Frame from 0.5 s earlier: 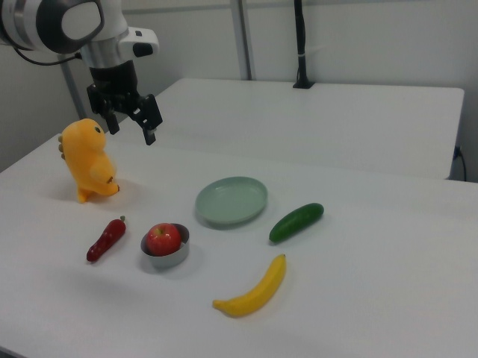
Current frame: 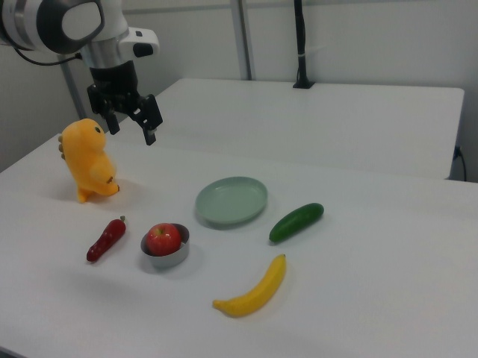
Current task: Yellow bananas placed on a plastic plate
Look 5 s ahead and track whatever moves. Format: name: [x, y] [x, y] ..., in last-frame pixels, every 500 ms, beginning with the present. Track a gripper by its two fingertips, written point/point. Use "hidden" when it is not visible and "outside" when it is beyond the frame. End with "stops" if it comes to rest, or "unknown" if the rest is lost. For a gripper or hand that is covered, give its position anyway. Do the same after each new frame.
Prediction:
yellow banana: [257, 293] [257, 293] [257, 293] [257, 293] [257, 293] [257, 293] [256, 293] [254, 293] [254, 281] [258, 253] [250, 223]
gripper: [151, 143]/[118, 134] [151, 143]/[118, 134] [172, 154]/[140, 144] [232, 176]/[200, 168] [266, 220]/[233, 210] [278, 259]/[246, 246] [283, 279]/[249, 266] [281, 290]/[250, 281] [271, 293]/[259, 289] [276, 269]/[265, 266] [265, 212]/[255, 208]

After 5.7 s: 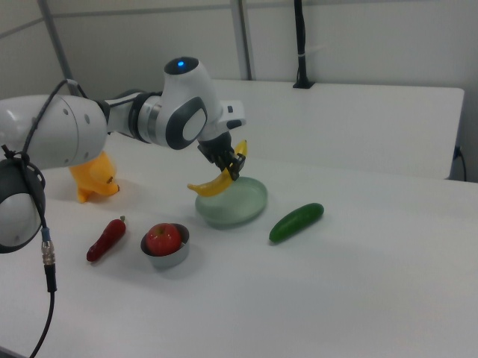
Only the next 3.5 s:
yellow banana: [223, 177] [224, 190] [225, 196] [226, 201] stops
gripper: [236, 179]/[227, 175] [236, 191]/[228, 188] [238, 195]/[227, 190] [247, 190]/[222, 180] [232, 155]/[206, 144] [184, 143]/[156, 134] [157, 151]/[126, 143] [171, 142]/[137, 137]

